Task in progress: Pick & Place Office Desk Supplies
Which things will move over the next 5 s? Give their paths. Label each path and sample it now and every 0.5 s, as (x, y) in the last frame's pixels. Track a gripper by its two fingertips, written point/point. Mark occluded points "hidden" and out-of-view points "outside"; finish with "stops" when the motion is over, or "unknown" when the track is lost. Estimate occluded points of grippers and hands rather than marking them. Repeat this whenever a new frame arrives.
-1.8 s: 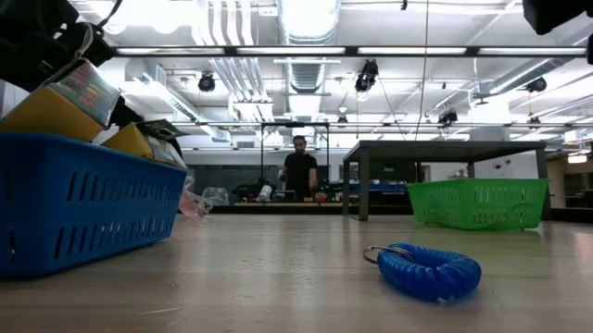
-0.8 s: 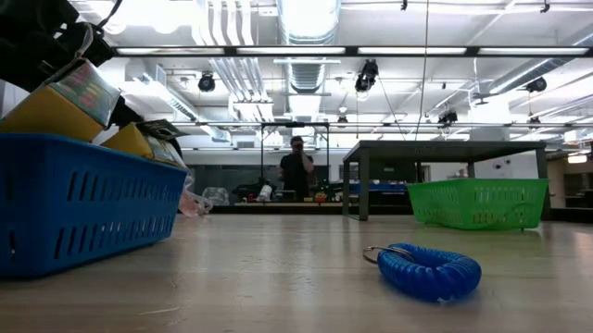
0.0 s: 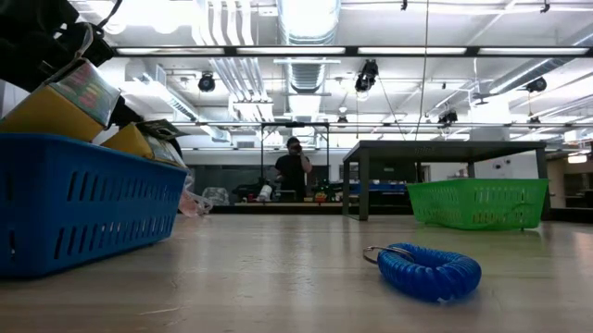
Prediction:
blue coil keychain: (427, 271) (427, 271) (427, 271) (427, 271) (427, 271) (427, 271) (427, 271) (427, 271) (435, 265) (456, 250) (479, 179)
robot's right gripper: outside outside outside outside (545, 30)/(545, 41) (443, 104)/(448, 115) (439, 178)/(452, 197) (427, 263)/(442, 265) (434, 271)/(441, 271) (435, 270)/(435, 270) (443, 161)/(443, 162)

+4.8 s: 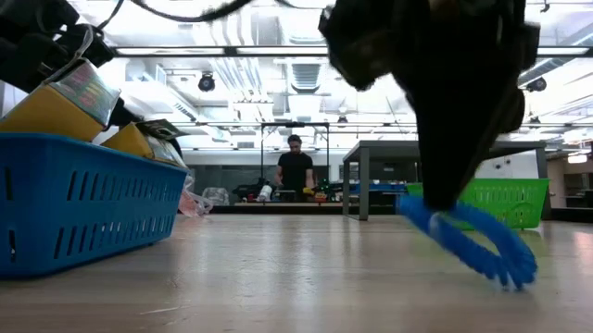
blue coil keychain: (469, 240) (495, 87) (566, 14) hidden hidden hidden hidden hidden hidden hidden hidden
robot's right gripper: (437, 214)/(437, 214) (468, 68)/(469, 69) (532, 3)/(532, 4) outside outside outside outside outside outside outside outside

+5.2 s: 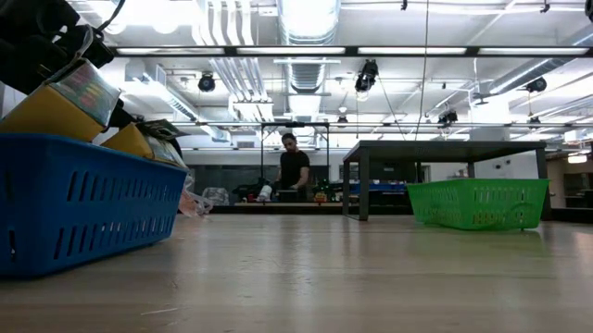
green plastic basket: (477, 203) (477, 203) (477, 203) (477, 203) (477, 203) (479, 203) (483, 203) (484, 193) (476, 137) (475, 75) (486, 66)
robot's right gripper: outside outside (513, 65)/(498, 72) (519, 130)/(496, 133) (514, 175)/(492, 172) (514, 193)/(495, 189) (511, 205)/(508, 204) (504, 198)/(504, 198) (495, 126)/(494, 126) (484, 57)/(483, 57) (501, 48)/(501, 48)

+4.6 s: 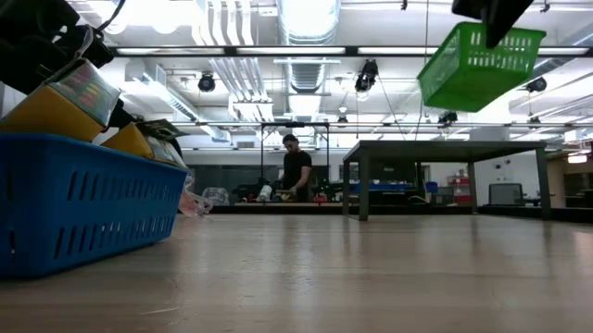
green plastic basket: (479, 67) (488, 66) (477, 98) (474, 117) (485, 125) stops
robot's right gripper: (488, 49)/(488, 49) (499, 52)/(499, 52) (481, 88)/(481, 88) (477, 106)/(477, 106) (490, 122)/(490, 122) (490, 126)/(490, 126) (499, 134)/(497, 135) (493, 131)/(492, 131) (499, 126)/(492, 127) (488, 95)/(482, 95) (468, 46)/(464, 48)

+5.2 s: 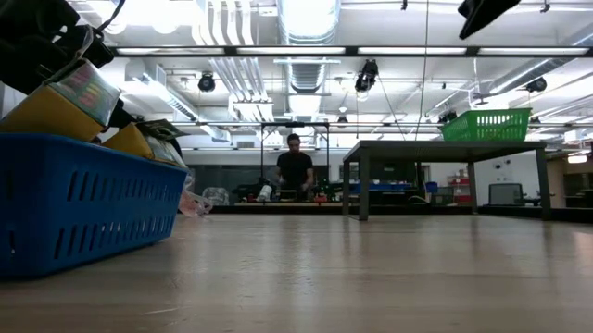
robot's left gripper: (138, 126)/(132, 122) (138, 126)/(132, 122) (138, 126)/(132, 122) (138, 126)/(132, 122) (144, 129)/(140, 129) (171, 86)/(171, 75) (173, 34)/(171, 22) (191, 55)/(190, 44) (132, 96)/(132, 62) (11, 100)/(46, 71) outside/(33, 115)
robot's right gripper: (465, 35)/(461, 38) outside outside outside stops

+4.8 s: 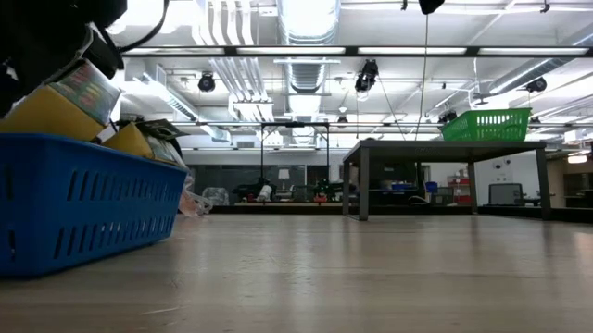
blue plastic basket: (79, 203) (79, 203) (79, 203) (80, 179) (91, 144) (160, 69) (258, 47) (294, 58) (317, 71) (341, 84) (360, 97)
yellow crayon box: (59, 116) (59, 116) (59, 116) (56, 92) (68, 63) (164, 15) (266, 11) (302, 31) (322, 47) (341, 62) (358, 75)
yellow crayon box: (141, 154) (141, 154) (141, 154) (145, 135) (160, 110) (225, 59) hidden hidden hidden hidden (368, 82)
robot's left gripper: outside/(36, 96) outside/(40, 147) outside/(27, 188) (8, 190)/(10, 189) (42, 146)/(44, 145) (139, 103)/(141, 101) (230, 71)/(231, 70) (257, 76)/(258, 75) (274, 97)/(275, 96) (308, 101)/(309, 101) (326, 105)/(327, 104)

